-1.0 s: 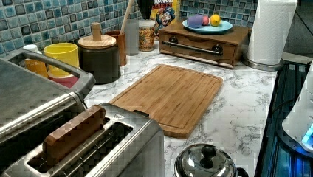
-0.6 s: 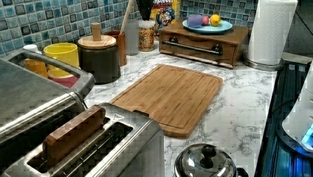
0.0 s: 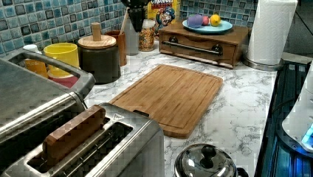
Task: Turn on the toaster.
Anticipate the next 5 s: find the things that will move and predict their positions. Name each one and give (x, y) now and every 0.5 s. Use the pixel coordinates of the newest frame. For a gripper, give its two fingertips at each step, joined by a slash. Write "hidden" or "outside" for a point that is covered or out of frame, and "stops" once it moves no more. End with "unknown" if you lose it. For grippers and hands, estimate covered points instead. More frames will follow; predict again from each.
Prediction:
brown wooden toast slice: (75, 138) (75, 138) (75, 138) (75, 138) (75, 138) (75, 138) (75, 138) (76, 142) (77, 146) (77, 147) (76, 154)
black robot gripper: (137, 32)/(139, 31) (124, 48)/(126, 47) (130, 65)/(132, 64) (135, 73)/(137, 72) (137, 86)/(140, 84) (141, 95)/(143, 94) (140, 97)/(142, 96) (143, 112)/(145, 111) (145, 126)/(148, 125) (145, 129)/(147, 127) (143, 138)/(146, 137)

